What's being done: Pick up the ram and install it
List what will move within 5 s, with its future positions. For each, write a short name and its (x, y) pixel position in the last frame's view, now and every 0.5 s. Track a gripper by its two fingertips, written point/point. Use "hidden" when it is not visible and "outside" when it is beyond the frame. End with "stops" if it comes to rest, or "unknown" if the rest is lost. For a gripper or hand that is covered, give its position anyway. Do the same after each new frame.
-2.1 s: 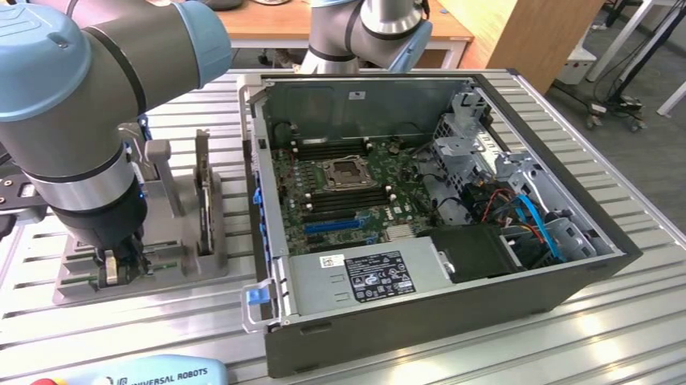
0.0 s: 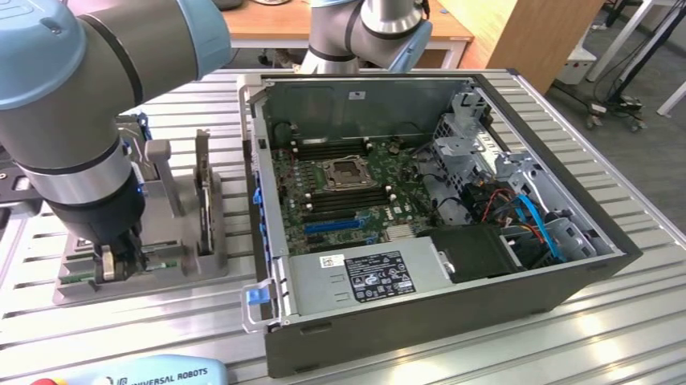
green RAM stick: (118, 273) (117, 271) (116, 269) (116, 268) (115, 266) (112, 262) (110, 259) (106, 254) (102, 249) (98, 244) (94, 240)
gripper: (136, 267)/(136, 268) (136, 266)/(136, 267) (135, 265)/(135, 266) (134, 263)/(134, 264) (133, 261)/(132, 262) (131, 257)/(131, 259) (128, 253)/(128, 255) (126, 248)/(126, 250) (123, 243)/(122, 245) (120, 238)/(119, 239) (116, 232)/(116, 234)

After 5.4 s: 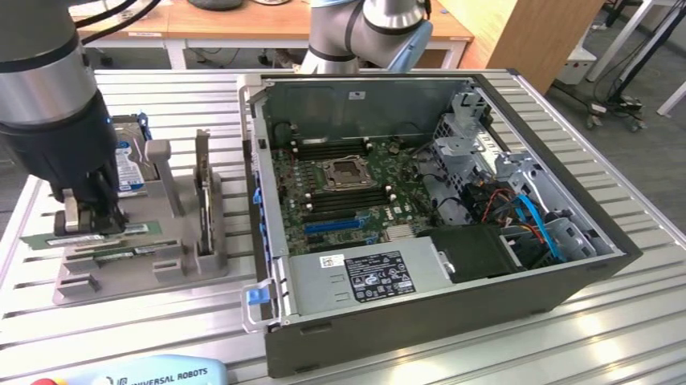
green RAM stick: (91, 235) (86, 228) (81, 221) (76, 213) (71, 204) (66, 196) (61, 187) (56, 179) (52, 174) (50, 171) (48, 168)
gripper: (114, 228)/(114, 229) (110, 221)/(110, 223) (106, 214)/(106, 216) (101, 206)/(101, 207) (96, 197)/(96, 198) (91, 188)/(91, 189) (86, 179)/(86, 180) (81, 170)/(81, 172) (77, 163)/(77, 164) (73, 156)/(73, 158) (72, 154)/(71, 155)

